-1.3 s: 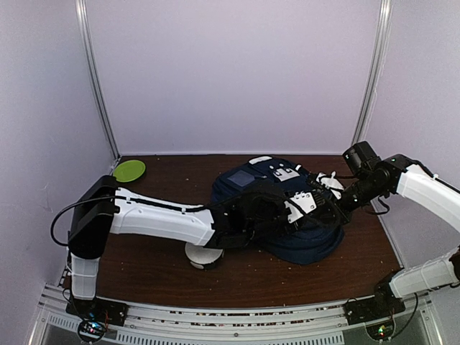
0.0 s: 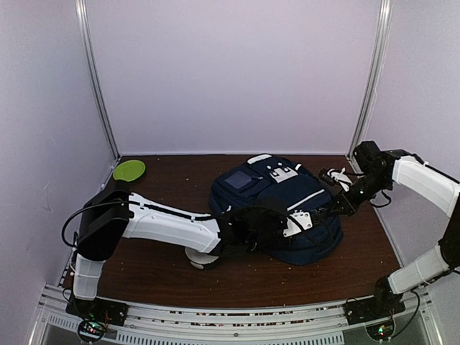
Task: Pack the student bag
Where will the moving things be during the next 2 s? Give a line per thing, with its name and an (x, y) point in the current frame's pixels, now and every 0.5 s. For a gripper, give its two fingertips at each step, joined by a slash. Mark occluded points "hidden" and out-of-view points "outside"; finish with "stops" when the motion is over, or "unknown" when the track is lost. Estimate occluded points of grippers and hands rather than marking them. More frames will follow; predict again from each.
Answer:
navy blue backpack: (277, 209) (270, 209) (262, 209) (257, 208) (257, 208)
robot's left gripper: (294, 217)/(294, 219) (268, 215)/(269, 217) (260, 207)/(261, 210) (210, 166)/(230, 188) (126, 148)/(156, 156)
robot's right gripper: (329, 213)/(330, 212) (326, 204)/(327, 204) (315, 186)/(317, 185) (341, 143)/(361, 135) (359, 141)/(385, 140)

